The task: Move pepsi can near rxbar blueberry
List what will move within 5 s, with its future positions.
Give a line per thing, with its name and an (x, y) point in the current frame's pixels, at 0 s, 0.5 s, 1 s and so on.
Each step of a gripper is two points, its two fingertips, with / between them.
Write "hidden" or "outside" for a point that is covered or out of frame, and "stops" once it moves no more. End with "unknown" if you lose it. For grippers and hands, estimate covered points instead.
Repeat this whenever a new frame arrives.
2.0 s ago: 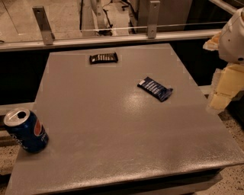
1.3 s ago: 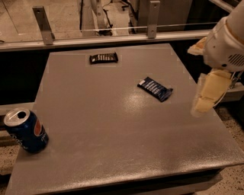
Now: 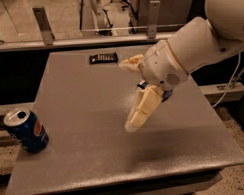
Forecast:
blue Pepsi can: (26, 131) (26, 131) (26, 131) (26, 131) (26, 131) (26, 130) (26, 129) (35, 123) (54, 111) (79, 100) (85, 96)
robot gripper with yellow fingers: (129, 129)/(120, 66) (119, 134)/(113, 70) (96, 143)/(96, 79) (67, 152)/(73, 88) (40, 157)/(51, 91) (24, 151)/(37, 99) (8, 145)/(22, 108) (17, 137)/(31, 103) (38, 123)/(50, 91) (65, 111)/(78, 79) (71, 107)/(84, 75)

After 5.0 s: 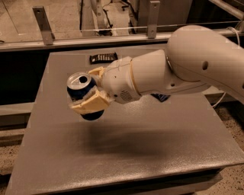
blue Pepsi can: (85, 96) (115, 84) (143, 77) (167, 71) (178, 74) (182, 80) (181, 83) (179, 84) stops
robot gripper with yellow fingers: (71, 107)/(84, 75) (103, 94)/(114, 65) (131, 85)/(142, 59) (154, 78)/(168, 54) (166, 80)/(180, 58) (169, 85)/(183, 64) (169, 88)/(183, 68) (167, 88)/(181, 69) (166, 92)/(180, 69) (169, 102)/(182, 65) (172, 104)/(184, 62)

